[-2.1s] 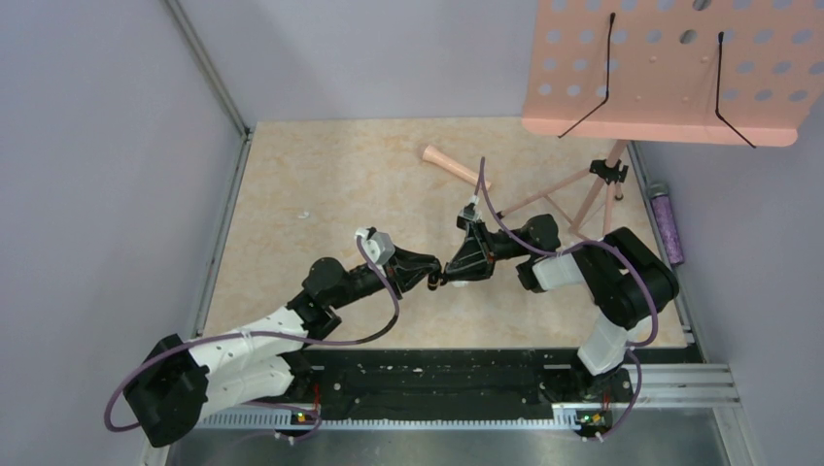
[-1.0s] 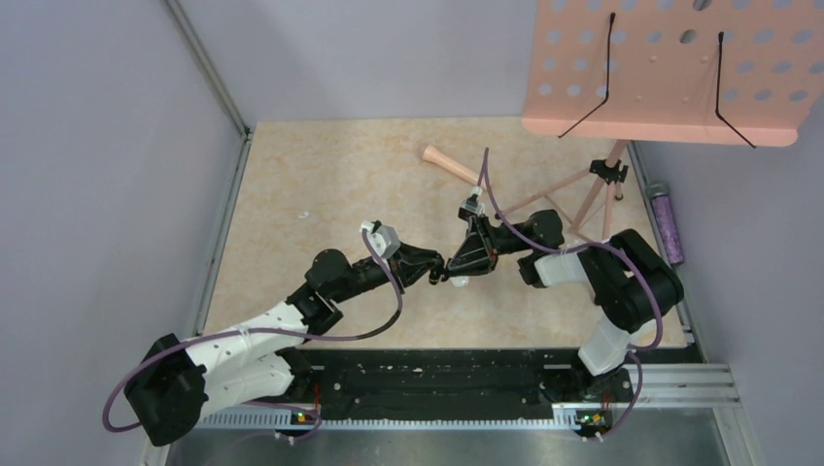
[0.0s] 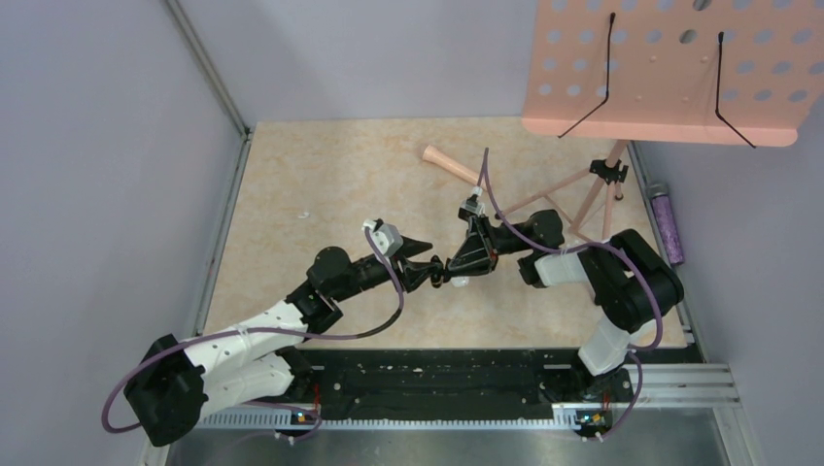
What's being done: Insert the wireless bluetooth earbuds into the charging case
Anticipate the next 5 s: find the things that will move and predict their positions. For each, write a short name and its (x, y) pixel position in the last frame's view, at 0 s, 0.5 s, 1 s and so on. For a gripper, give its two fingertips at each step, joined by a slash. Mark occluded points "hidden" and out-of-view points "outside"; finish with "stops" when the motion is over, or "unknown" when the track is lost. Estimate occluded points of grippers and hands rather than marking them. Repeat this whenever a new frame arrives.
robot's left gripper: (433, 247)/(443, 264) (427, 239)/(444, 266) (425, 238)/(443, 262) (423, 229)/(442, 254) (423, 205)/(449, 217) (409, 234)/(435, 232) (417, 247)/(444, 244) (427, 254)/(453, 252) (428, 257)/(454, 254) (432, 265)/(453, 262) (422, 257)/(450, 255)

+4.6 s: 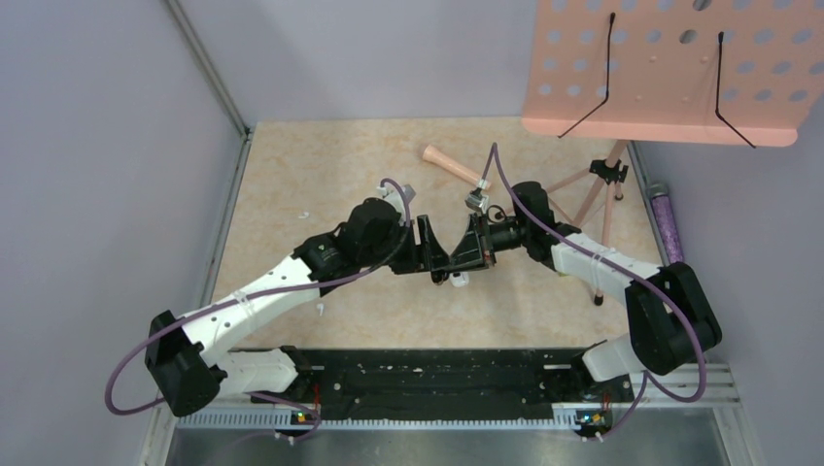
black charging case: (439, 273) (425, 267) (410, 260) (396, 254) (405, 257) (413, 238) stops
robot's left gripper: (432, 265)/(452, 262) (418, 251)/(448, 249) (358, 228)/(388, 216) (354, 232)/(384, 218) (356, 235)/(386, 222) (357, 238)/(387, 224) (347, 242)/(380, 226) (346, 250)/(379, 232) (350, 254)/(382, 236) (354, 257)/(386, 239) (381, 271)/(405, 254)
robot's right gripper: (444, 266)/(445, 268) (443, 266)/(445, 268) (406, 242)/(408, 245) (397, 250)/(399, 252) (410, 258)/(413, 260) (425, 229)/(427, 231) (434, 235)/(446, 238) (448, 262)/(474, 262) (447, 281)/(465, 278) (446, 275)/(459, 273) (437, 271)/(450, 268)

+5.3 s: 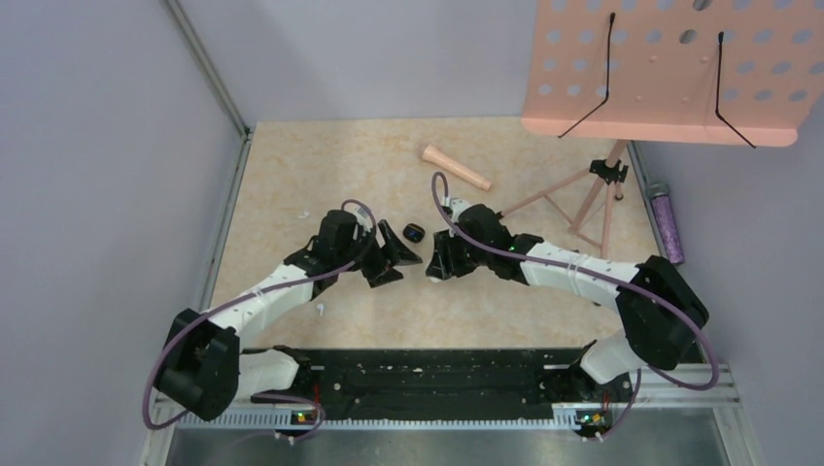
white charging case: (436, 273) (433, 272) (430, 271) (427, 269) (422, 262) (424, 254) stops
robot's left gripper: (403, 274)/(420, 259) (416, 270)/(427, 257) (420, 273)/(430, 261) (424, 267)/(429, 263) (417, 262)/(421, 258) (419, 247)/(423, 244) (421, 245)/(424, 242) (424, 247)/(426, 244) (423, 248)/(425, 246) (421, 247)/(421, 247) (422, 240)/(425, 241)
robot's right gripper: (429, 271)/(440, 267) (424, 270)/(435, 265) (423, 270)/(434, 265) (418, 271)/(433, 264) (426, 249)/(443, 247) (427, 247)/(438, 250) (430, 245)/(433, 248) stops

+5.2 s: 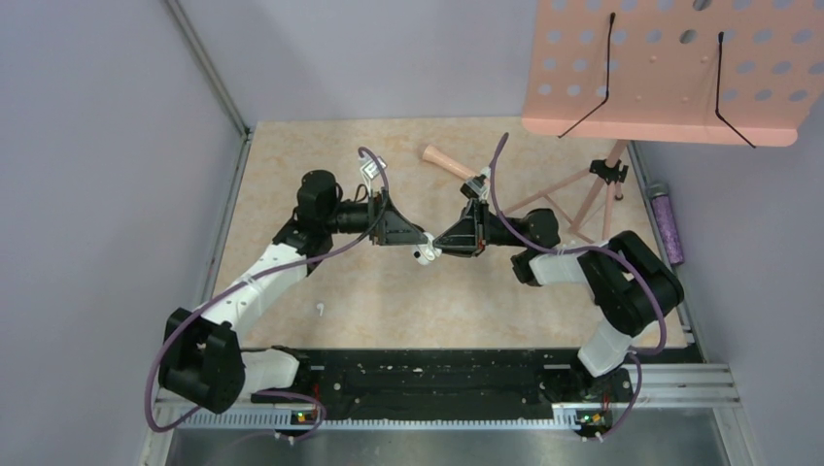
white charging case: (426, 250) (432, 243) (438, 237) (437, 234) (435, 231) (436, 231) (436, 232) (441, 253) (451, 271) stops
robot's left gripper: (421, 237)/(427, 237) (383, 210)/(406, 208) (352, 216)/(381, 205) (404, 244)/(419, 232) (417, 241)/(427, 229) (426, 242)/(434, 232) (431, 234)/(431, 234) (431, 235)/(431, 235) (422, 235)/(422, 235) (404, 254)/(415, 246) (404, 261)/(416, 252)
robot's right gripper: (432, 243)/(430, 245) (434, 230)/(434, 231) (441, 233)/(443, 236) (440, 229)/(441, 231) (440, 228)/(441, 231) (439, 227)/(440, 229) (440, 225)/(441, 229) (440, 226)/(442, 232) (448, 240)/(454, 245) (457, 276)/(472, 279) (447, 274)/(463, 276)

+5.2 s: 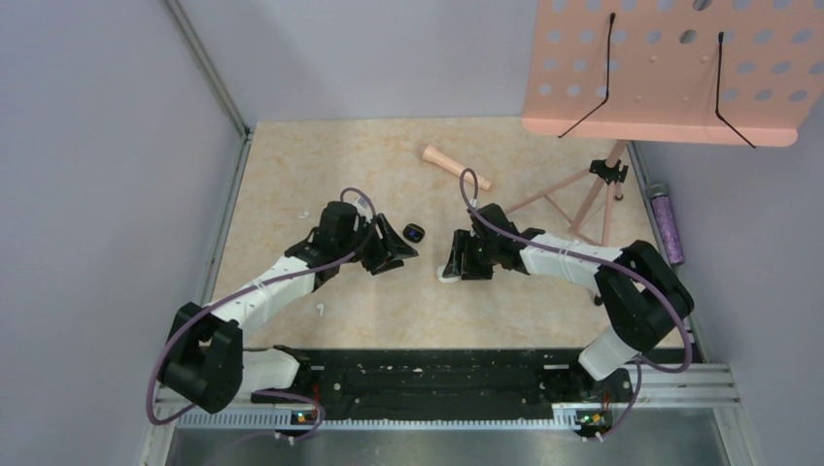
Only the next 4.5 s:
robot's left gripper: (404, 262)/(417, 253) (402, 271)/(417, 261) (418, 274)/(437, 266) (428, 272)/(454, 270) (433, 274)/(458, 278) (441, 273)/(457, 276) (442, 277)/(457, 282) (456, 274)/(469, 280) (455, 271)/(468, 277) (446, 264)/(472, 278)
robot's right gripper: (444, 275)/(460, 277) (449, 273)/(466, 275) (463, 273)/(482, 273) (475, 263)/(493, 268) (479, 264)/(495, 272) (480, 263)/(493, 270) (475, 263)/(487, 273) (462, 256)/(472, 266) (459, 263)/(465, 271) (458, 265)/(460, 269)

